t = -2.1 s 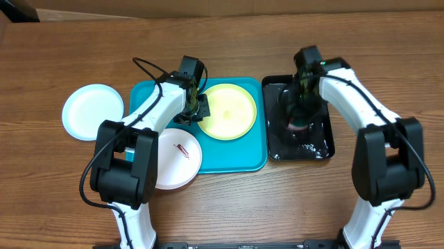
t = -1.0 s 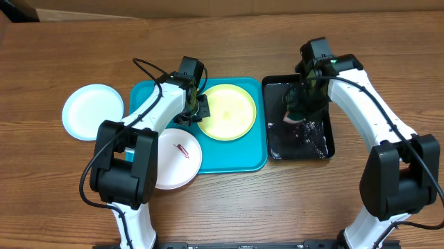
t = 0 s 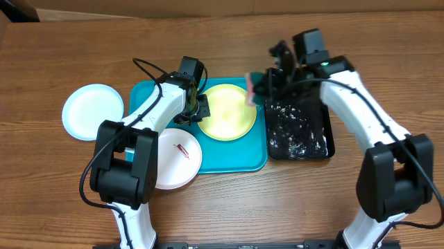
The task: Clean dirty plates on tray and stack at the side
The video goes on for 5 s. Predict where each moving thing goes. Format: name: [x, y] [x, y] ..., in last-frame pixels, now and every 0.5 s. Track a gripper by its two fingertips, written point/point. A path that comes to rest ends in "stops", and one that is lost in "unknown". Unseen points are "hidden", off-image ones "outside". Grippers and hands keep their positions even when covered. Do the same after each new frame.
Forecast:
green and pink sponge: [255, 89] [221, 114] [220, 112] [223, 114] [228, 118] [239, 107] [264, 110] [298, 119] stops
robot's right gripper: [254, 91]/[254, 91] [222, 117]/[222, 117] [220, 113]/[220, 113] [225, 118]/[225, 118] [231, 118]/[231, 118] [240, 108]/[240, 108] [260, 108]/[260, 108] [298, 114]/[298, 114] [290, 116]/[312, 118] [320, 93]/[345, 100] [328, 90]/[360, 101]

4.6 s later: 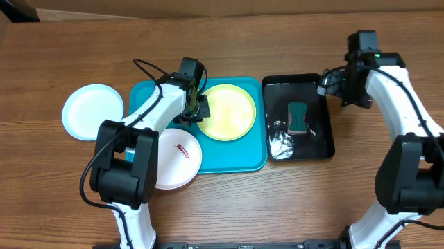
yellow plate: [226, 112] [224, 109] [218, 101] [216, 98] [230, 91] [245, 84] [261, 75] [278, 65] [295, 55] [288, 60] [256, 68]
robot's left gripper: [196, 118]/[196, 118] [193, 113]/[193, 113] [186, 100]/[186, 100] [185, 97]/[185, 97] [180, 78]/[180, 78] [203, 77]/[204, 77] [229, 76]/[229, 76] [245, 71]/[245, 71] [273, 51]/[273, 51] [278, 50]/[278, 50] [238, 67]/[238, 67]
robot's right gripper: [323, 91]/[354, 101] [328, 90]/[360, 101] [328, 90]/[360, 101] [328, 90]/[360, 101] [328, 90]/[360, 101] [328, 90]/[360, 101] [345, 81]/[375, 96] [378, 85]/[406, 105] stops

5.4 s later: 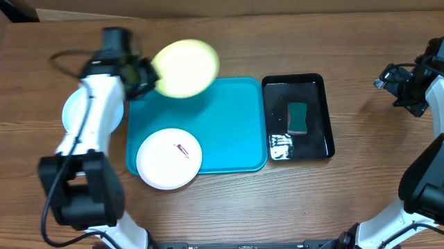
yellow plate: [185, 68] [88, 101] [89, 110] stops
robot's left gripper: [155, 82]/[156, 82] [54, 128]/[54, 127] [60, 130]/[60, 130] [66, 131]/[66, 131] [64, 130]/[64, 130] [59, 132]/[64, 125] [83, 144]/[93, 128] [114, 148]/[132, 134] [127, 166]/[133, 161] [131, 177]/[137, 172] [137, 179]/[138, 178]

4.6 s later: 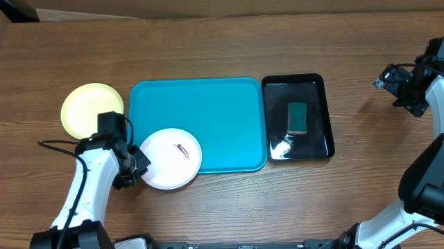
pale pink plate with red smear: [169, 158] [171, 155] [182, 127] [208, 113] [213, 118] stops
robot's left gripper: [131, 177]/[137, 172] [139, 177]/[139, 177] [154, 143]/[154, 143] [183, 123]/[183, 123] [183, 133]/[183, 133] [181, 135]/[182, 135] [181, 135]/[181, 135] [180, 135]/[184, 133] [182, 133]/[184, 132] stops
robot's right gripper: [378, 84]/[406, 104] [378, 84]/[406, 104] [378, 84]/[406, 104] [378, 84]/[406, 104] [378, 84]/[406, 104] [378, 84]/[406, 104] [374, 80]/[400, 100] [362, 78]/[385, 99] [359, 81]/[380, 98] [307, 99]/[330, 105] [284, 114]/[314, 115]

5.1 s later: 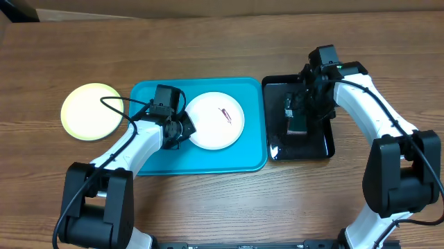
green and pink sponge: [298, 118] [298, 118] [298, 118] [298, 119] [298, 120] [299, 114] [295, 112] [290, 115] [292, 123] [287, 123] [282, 131]
robot's right gripper: [287, 113]/[311, 114] [291, 116]/[312, 116] [286, 121]/[307, 121] [288, 120]/[305, 120] [296, 122]/[297, 122] [300, 109]/[301, 109] [289, 109]/[289, 109] [290, 111]/[291, 111] [293, 121]/[294, 121] [288, 122]/[288, 122] [282, 133]/[282, 133]

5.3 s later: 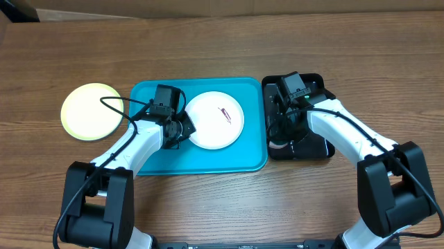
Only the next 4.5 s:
green and pink sponge: [279, 136] [277, 137] [276, 139] [277, 136] [288, 118] [287, 116] [270, 93] hidden hidden hidden
robot's right gripper: [276, 135]/[276, 135] [277, 136]/[278, 136] [273, 139]/[274, 139] [271, 139]/[271, 139] [289, 113]/[289, 113] [288, 114]/[288, 114] [280, 91]/[280, 91] [232, 100]/[233, 100] [230, 108]/[230, 108] [232, 112]/[234, 111]

